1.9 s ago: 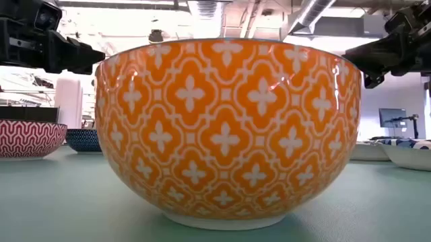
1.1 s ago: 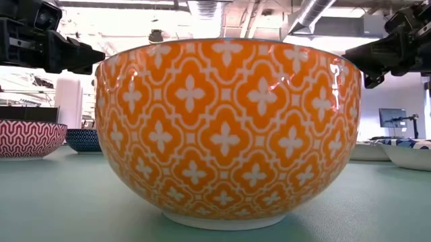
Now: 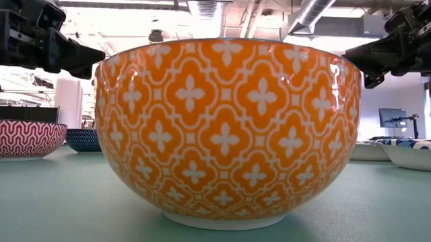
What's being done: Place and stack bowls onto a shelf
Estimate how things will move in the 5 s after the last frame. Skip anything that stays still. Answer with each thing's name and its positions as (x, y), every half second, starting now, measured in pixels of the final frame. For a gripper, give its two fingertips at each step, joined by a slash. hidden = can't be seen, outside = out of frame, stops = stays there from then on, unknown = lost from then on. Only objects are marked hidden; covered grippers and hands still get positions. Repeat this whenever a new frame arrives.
dark blue patterned bowl: (91, 141) (91, 141) (91, 141) (91, 141) (91, 141) (91, 141) (93, 140) (96, 140) (95, 92) hidden hidden
robot's left gripper: (102, 56)/(102, 56) (114, 63)/(114, 63) (112, 45)/(115, 40) (114, 84)/(124, 85) (105, 104)/(115, 103) (86, 122)/(94, 126) (83, 135)/(89, 140) (79, 132)/(79, 132) (79, 83)/(79, 83) (161, 31)/(161, 31) (186, 102)/(186, 102)
robot's right gripper: (347, 56)/(341, 62) (350, 23)/(344, 32) (344, 17)/(340, 28) (330, 48)/(329, 57) (321, 59)/(324, 76) (322, 74)/(327, 89) (321, 70)/(326, 87) (321, 68)/(324, 80) (322, 70)/(324, 77) (322, 60)/(322, 68) (322, 58)/(322, 66)

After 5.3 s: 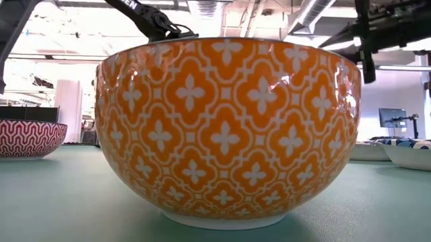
orange floral bowl: (228, 130) (228, 130) (228, 130) (228, 130) (228, 129) (241, 120) (244, 84) (226, 56) (210, 39) (202, 26) (195, 48)
robot's left gripper: (181, 116)/(181, 116) (170, 116)/(173, 117) (183, 77)/(186, 75) (162, 46)/(164, 38) (129, 45)/(128, 35) (121, 46)/(119, 35) (130, 37)/(129, 25) (186, 9)/outside (198, 13)/(201, 2) (193, 26)/(194, 24) (192, 39)/(192, 39)
robot's right gripper: (315, 48)/(317, 55) (275, 55)/(278, 61) (252, 72)/(258, 86) (254, 73)/(256, 99) (245, 108)/(261, 134) (264, 141)/(272, 149) (257, 102)/(259, 104) (248, 56)/(249, 57) (228, 35)/(230, 36) (220, 16)/(222, 17) outside

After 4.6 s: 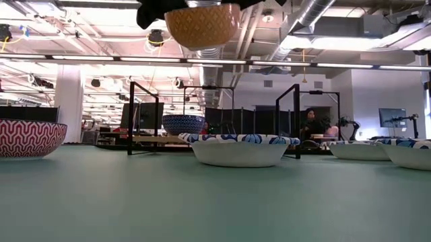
orange floral bowl: (202, 26) (193, 54) (188, 83) (187, 106) (182, 112) (179, 112) (177, 112) (176, 112) (176, 112) (177, 112) (180, 113)
wooden shelf with black frame: (213, 126) (213, 126) (213, 126) (214, 126) (213, 126) (208, 126) (203, 126) stops
robot's left gripper: (194, 28)/(194, 27) (191, 46)/(191, 46) (172, 76)/(172, 76) (175, 105)/(175, 105) (174, 107)/(177, 106) (162, 94)/(168, 95) (159, 109)/(163, 110) (158, 108)/(162, 109) (162, 98)/(164, 99) (166, 105)/(166, 105) (158, 118)/(158, 118)
robot's right gripper: (219, 13)/(221, 14) outside outside (252, 13)/(256, 15) (238, 16)/(243, 19) (234, 11)/(242, 17) stops

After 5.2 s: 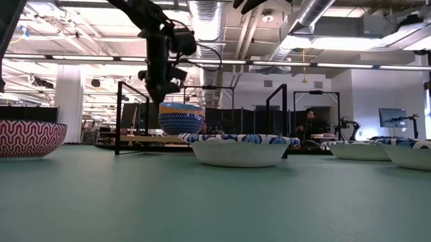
red and white patterned bowl: (22, 139) (22, 139) (22, 139) (22, 139) (22, 139) (26, 136) (32, 131) (31, 128) (38, 122) (79, 98) (120, 75)
robot's left gripper: (160, 109)/(160, 109) (165, 73)/(165, 73) (122, 45)/(122, 45) (70, 34)/(70, 29) (55, 48)/(54, 40) (48, 54)/(46, 47) (50, 56)/(48, 49) (50, 56)/(49, 49) (50, 56)/(49, 49) (102, 48)/(102, 41) (117, 72)/(117, 68)
robot's right gripper: (233, 9)/(241, 15) (210, 46)/(218, 50) (157, 49)/(166, 59) (91, 68)/(110, 93) (58, 95)/(80, 119) (63, 125)/(86, 145) (59, 134)/(73, 145) (75, 145)/(77, 146) (89, 134)/(90, 134) (142, 79)/(143, 79) (151, 66)/(152, 66)

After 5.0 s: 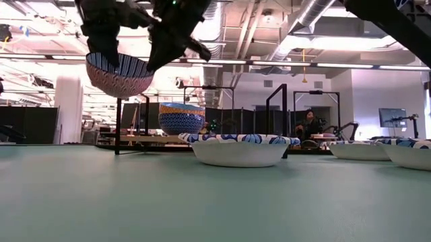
red and white patterned bowl: (120, 75) (119, 69) (130, 64) (173, 69) (183, 94) (181, 103) (178, 105) stops
robot's left gripper: (117, 72)/(117, 68) (125, 75)/(125, 74) (132, 72)/(132, 72) (175, 69)/(176, 69) (180, 98)/(180, 98) (175, 107)/(175, 107) (173, 103)/(177, 101) (170, 100)/(174, 100) (165, 100)/(169, 100) (200, 80)/(203, 78) (198, 102)/(200, 103)
robot's right gripper: (151, 66)/(152, 66) (156, 54)/(157, 54) (175, 31)/(183, 36) outside outside outside outside outside outside outside outside

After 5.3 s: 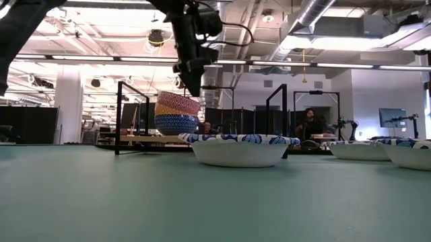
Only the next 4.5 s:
robot's left gripper: (194, 96)/(197, 96) (170, 87)/(172, 88) (164, 66)/(168, 65) (135, 49)/(140, 46) (80, 37)/(80, 28) (70, 37)/(63, 27) (41, 39)/(27, 24) (13, 43)/outside (13, 43)/outside (16, 43)/outside
robot's right gripper: outside outside outside/(263, 2) (235, 23)/(240, 27) outside/(125, 15) (23, 33)/(55, 61) outside outside outside outside

